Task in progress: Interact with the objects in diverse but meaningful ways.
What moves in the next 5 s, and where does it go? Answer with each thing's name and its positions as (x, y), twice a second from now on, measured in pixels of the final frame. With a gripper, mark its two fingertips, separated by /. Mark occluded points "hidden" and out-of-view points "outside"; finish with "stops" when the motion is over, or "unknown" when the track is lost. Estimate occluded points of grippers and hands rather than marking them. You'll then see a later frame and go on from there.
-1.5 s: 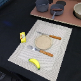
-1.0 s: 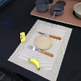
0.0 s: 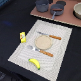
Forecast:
red toy fruit: hidden hidden (40, 5) (42, 5) (44, 5) (44, 5) (43, 5) (42, 5) (41, 6) (41, 6) hidden
gripper: outside outside (44, 1)/outside outside outside outside outside outside (36, 4)/outside (30, 11)/(40, 6) (25, 19)/(36, 14)

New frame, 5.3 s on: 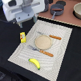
yellow butter box: (23, 37) (23, 37) (23, 37) (23, 37) (23, 37) (22, 38) (24, 36) (32, 29) (39, 20) (43, 20) (43, 22)
gripper: (22, 25)/(34, 20) (20, 32)/(32, 28) (20, 36)/(31, 33) (17, 38)/(28, 36) (16, 38)/(26, 36) (18, 38)/(24, 37) (21, 37)/(25, 36) (30, 26)/(35, 24) (38, 19)/(42, 17) (40, 19)/(45, 18) (41, 21)/(45, 20)

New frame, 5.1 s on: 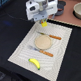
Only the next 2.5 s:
yellow butter box: (43, 22) (43, 25) (42, 27) stops
gripper: (41, 22)/(45, 21) (40, 24)/(44, 23) (40, 26)/(44, 25) (40, 26)/(44, 25) (40, 24)/(49, 23) (41, 19)/(52, 18)

